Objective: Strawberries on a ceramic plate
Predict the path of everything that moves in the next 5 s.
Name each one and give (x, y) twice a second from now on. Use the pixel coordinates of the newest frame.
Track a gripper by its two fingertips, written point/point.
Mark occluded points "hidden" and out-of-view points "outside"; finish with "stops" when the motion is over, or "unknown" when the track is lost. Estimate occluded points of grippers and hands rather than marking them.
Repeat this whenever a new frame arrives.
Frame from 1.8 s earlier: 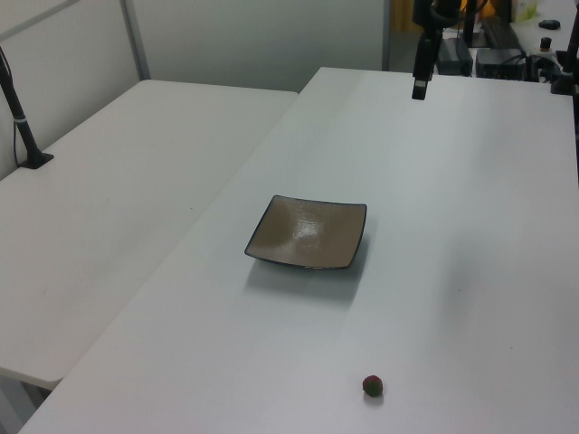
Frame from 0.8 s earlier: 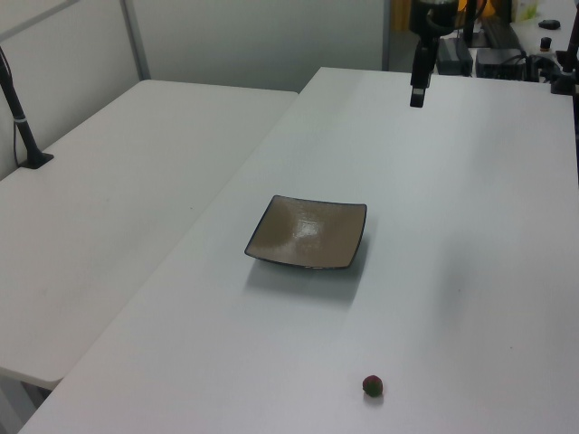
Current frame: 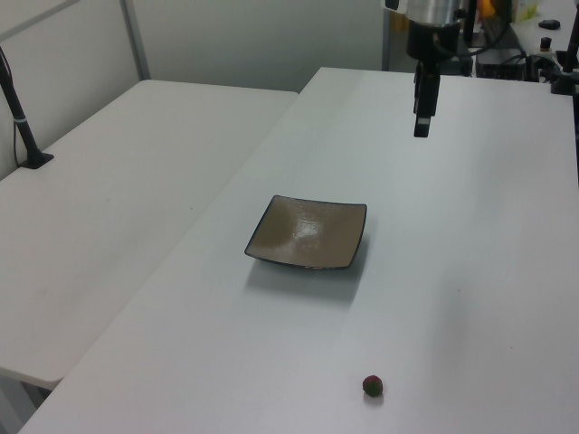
red strawberry: (373, 386) (373, 386) (373, 386) (373, 386) (373, 386) (373, 386) (373, 386) (373, 386) (369, 381) (359, 354) (354, 283)
gripper: (420, 114)/(420, 135) (422, 138)/(422, 162) (391, 193)/(386, 219) (378, 249)/(376, 280) (387, 304)/(390, 345) (379, 333)/(382, 376) (375, 350)/(379, 394) (375, 364)/(380, 408) (373, 379)/(375, 397) (360, 359)/(360, 376) (354, 280)/(352, 295)

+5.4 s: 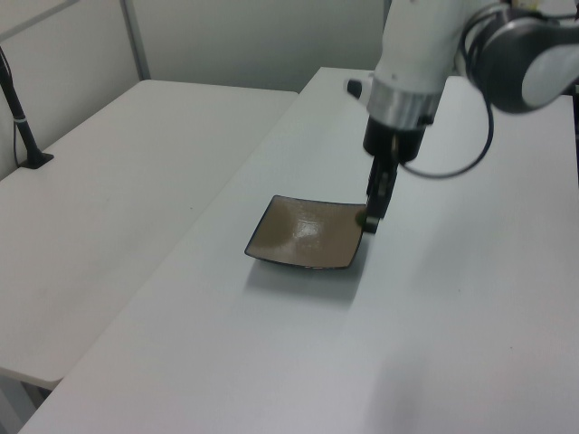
red strawberry: (365, 219) (377, 151) (377, 118) (358, 131) (324, 169) (305, 208) (301, 228) (300, 233) stops
gripper: (369, 221)/(367, 234) (388, 144)/(388, 154) (383, 116)/(383, 125) (363, 131)/(362, 140) (327, 168)/(325, 177) (309, 209)/(308, 219) (302, 223)/(300, 238) (302, 211)/(300, 237) (333, 158)/(332, 182) (395, 97)/(394, 117) (446, 58)/(441, 76)

